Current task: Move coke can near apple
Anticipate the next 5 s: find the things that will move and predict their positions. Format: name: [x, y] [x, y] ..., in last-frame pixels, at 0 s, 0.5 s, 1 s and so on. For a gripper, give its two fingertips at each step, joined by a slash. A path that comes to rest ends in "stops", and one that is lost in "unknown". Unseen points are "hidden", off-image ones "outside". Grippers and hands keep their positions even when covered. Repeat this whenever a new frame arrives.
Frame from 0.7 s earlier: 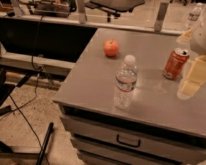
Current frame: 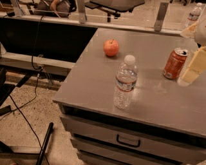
red coke can: [176, 64] [178, 64] [179, 65] [181, 65] [180, 65] [179, 64] stops
robot gripper with yellow fingers: [181, 83]/[182, 34] [176, 76]/[182, 35] [172, 68]/[182, 37] [168, 63]/[182, 37] [168, 63]/[182, 37] [166, 60]/[180, 32] [166, 55]/[182, 26] [175, 57]/[191, 29] [179, 61]/[195, 35] [179, 65]/[194, 40] [176, 64]/[187, 45]

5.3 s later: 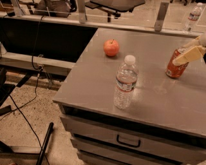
red coke can: [178, 63] [171, 56] [164, 50] [156, 44] [145, 42] [137, 43] [136, 44] [134, 45] [133, 44] [132, 48] [132, 49]
robot gripper with yellow fingers: [174, 63]/[181, 49] [168, 57]/[175, 44] [161, 51]/[168, 38] [153, 44]/[159, 32] [141, 43]/[147, 31] [133, 43]/[139, 31] [132, 44]/[138, 33] [130, 44]/[136, 33] [128, 44]/[134, 34] [127, 47]/[132, 35] [129, 49]/[135, 35]

